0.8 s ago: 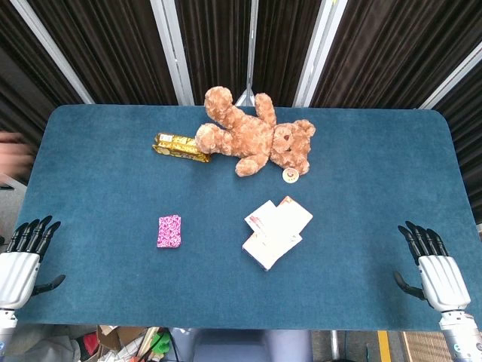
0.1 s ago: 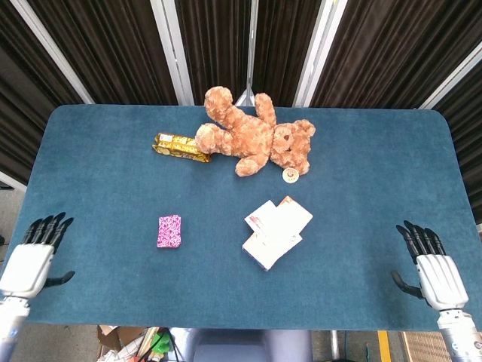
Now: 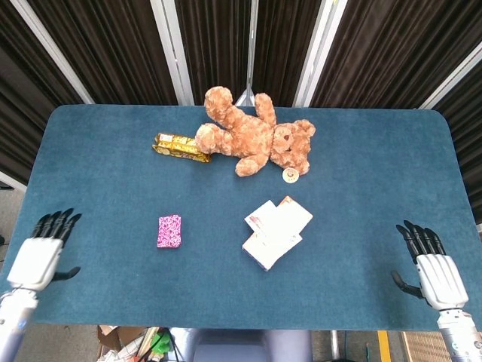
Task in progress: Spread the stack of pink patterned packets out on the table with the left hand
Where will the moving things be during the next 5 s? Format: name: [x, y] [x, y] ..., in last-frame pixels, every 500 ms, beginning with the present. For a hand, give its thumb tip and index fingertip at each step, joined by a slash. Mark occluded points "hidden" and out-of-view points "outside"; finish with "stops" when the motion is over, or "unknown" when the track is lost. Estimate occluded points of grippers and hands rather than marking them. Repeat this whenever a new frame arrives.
pink patterned packet: [169, 231] [169, 231] [169, 231] [169, 231] [171, 229] [159, 222] [137, 229] [135, 236] stops
pink patterned packet: [169, 232] [169, 232] [169, 232] [169, 232] [171, 230] [159, 223] [137, 230] [135, 236] stops
left robot hand: [80, 268]/[81, 214] [126, 257]/[132, 209] [156, 252]/[164, 208] [165, 251]/[172, 211] [167, 249]/[173, 211] [157, 243]/[162, 203] [133, 249]/[139, 210] [131, 255]/[136, 217] [130, 258]/[135, 219] [131, 256]/[136, 218] [135, 257]/[140, 218]

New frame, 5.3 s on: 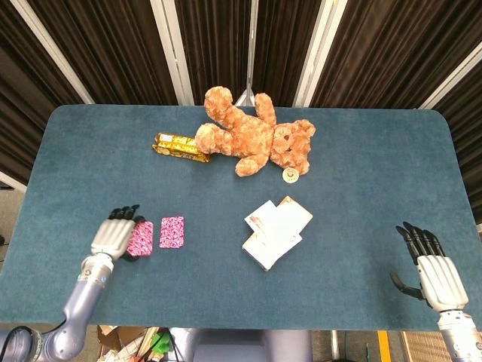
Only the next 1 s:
pink patterned packet: [141, 238] [161, 262] [163, 270]
left robot hand: [137, 258]/[144, 219] [153, 281]/[166, 241] [155, 287]/[173, 244]

